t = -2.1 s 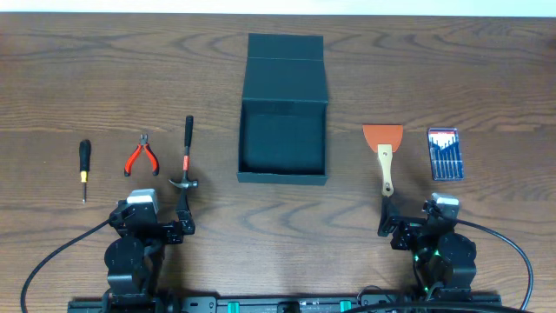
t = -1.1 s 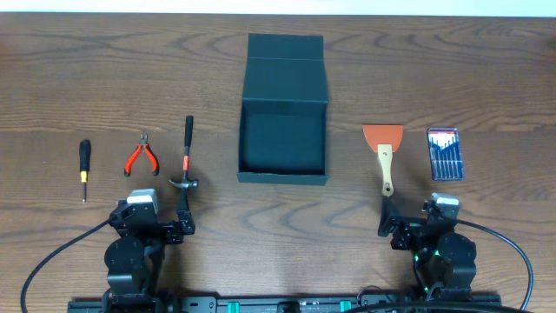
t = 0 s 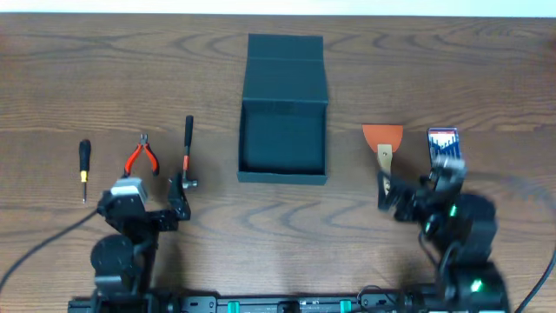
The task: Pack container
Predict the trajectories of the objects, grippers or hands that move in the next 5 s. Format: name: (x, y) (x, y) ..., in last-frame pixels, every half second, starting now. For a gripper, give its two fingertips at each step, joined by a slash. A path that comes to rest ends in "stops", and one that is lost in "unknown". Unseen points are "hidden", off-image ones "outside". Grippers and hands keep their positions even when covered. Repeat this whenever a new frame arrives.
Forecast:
robot's left gripper: (128, 175)/(175, 171) (111, 114)/(162, 108) (94, 118)/(141, 107) (95, 124)/(140, 113) stops
robot's right gripper: (381, 166)/(421, 171) (405, 87)/(450, 97) (432, 97)/(475, 106) (431, 121)/(471, 121) (425, 138)/(464, 137) (429, 148)/(469, 147) (421, 155)/(460, 158) (420, 148)/(459, 152) (422, 145)/(460, 148) (425, 152)/(461, 155) (430, 150)/(457, 154)

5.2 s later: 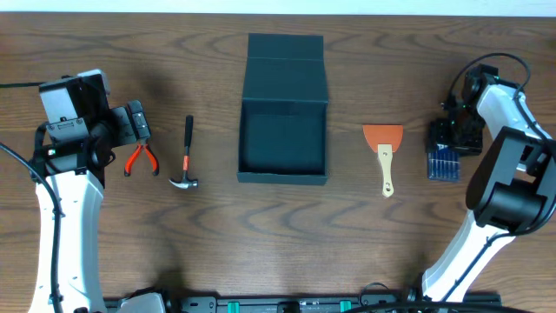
blue precision screwdriver set: (444, 156) (384, 96) (329, 106) (285, 121) (289, 138) (292, 140) stops
robot's right gripper: (426, 150)/(453, 154) (360, 89)/(387, 81) (269, 109)/(283, 82) (276, 134)/(285, 109) (283, 153)/(289, 131) (287, 152)/(292, 129) (285, 133)/(296, 93) (424, 44)/(475, 25) (399, 123)/(438, 129) (375, 154)/(413, 153) (371, 154)/(408, 158)

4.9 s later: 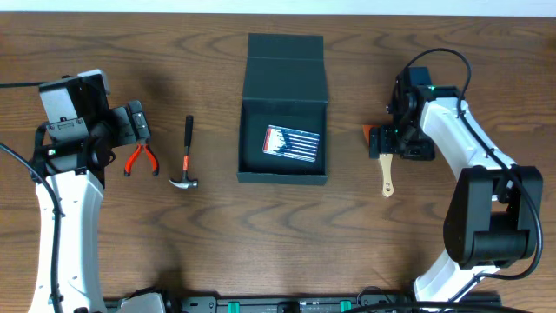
orange scraper with wooden handle: (384, 156) (384, 156) (384, 156) (384, 156) (383, 155) (381, 154) (365, 86) (283, 98) (279, 136) (275, 149) (279, 150)
robot's right gripper: (372, 155)/(409, 158) (368, 158)/(403, 164) (368, 157)/(399, 157) (370, 159)/(396, 159) (375, 159)/(391, 160) (374, 155)/(386, 156) (359, 89)/(371, 85) (284, 105)/(290, 93) (280, 142)/(279, 130) (277, 155)/(276, 143) (279, 158)/(278, 146)

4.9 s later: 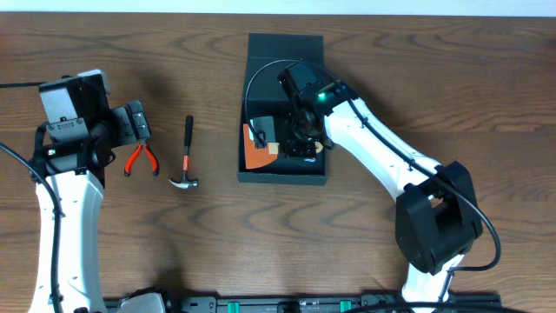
orange scraper with wooden handle: (279, 148) (278, 155) (277, 158) stops
robot's left gripper: (95, 124)/(141, 113) (95, 124)/(141, 113) (95, 124)/(141, 113) (95, 124)/(141, 113) (120, 136)/(160, 122) (156, 160)/(197, 154) (162, 153)/(200, 154) (171, 158)/(197, 160) (176, 165)/(192, 166) (182, 162)/(187, 162) (185, 162)/(186, 162)
robot's right gripper: (280, 155)/(279, 143) (280, 163)/(279, 152) (285, 163)/(285, 144) (286, 115)/(296, 94) (433, 40)/(472, 47) (415, 79)/(454, 93) (413, 84)/(448, 96) stops

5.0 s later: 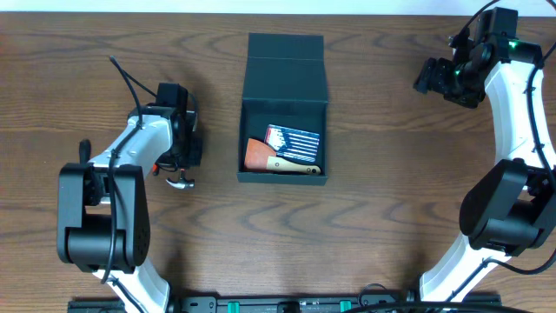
small claw hammer: (184, 154) (185, 140) hidden hidden hidden hidden hidden (280, 143) stops
red-handled pliers: (142, 156) (142, 156) (142, 156) (142, 156) (142, 156) (142, 156) (142, 156) (142, 156) (142, 156) (143, 153) (143, 143)
robot's left gripper: (185, 162)/(186, 162) (195, 122)/(196, 122) (277, 111)/(277, 111) (274, 130)/(274, 131) (272, 139)/(272, 140) (269, 129)/(275, 147) (242, 86)/(267, 112) (116, 125)/(151, 123) (146, 162)/(166, 159) (156, 161)/(162, 160) (159, 163)/(160, 162)

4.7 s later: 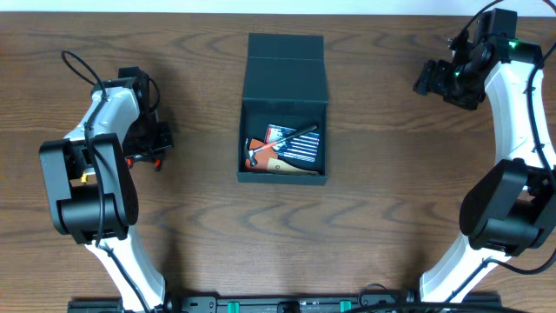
red-handled pliers: (143, 151) (143, 137) hidden hidden (287, 123) stops
black and yellow screwdriver: (84, 168) (84, 168) (84, 168) (84, 168) (84, 168) (84, 168) (84, 168) (84, 168) (85, 168) (95, 157) (122, 116)
robot's left gripper: (159, 160)/(160, 160) (161, 141)/(162, 141) (261, 111)/(261, 112) (269, 137)/(269, 138) (260, 127)/(269, 148) (169, 99)/(189, 112) (89, 148)/(108, 144) (75, 170)/(93, 165) (82, 168)/(101, 166) (94, 167)/(96, 166) (153, 94)/(155, 95)

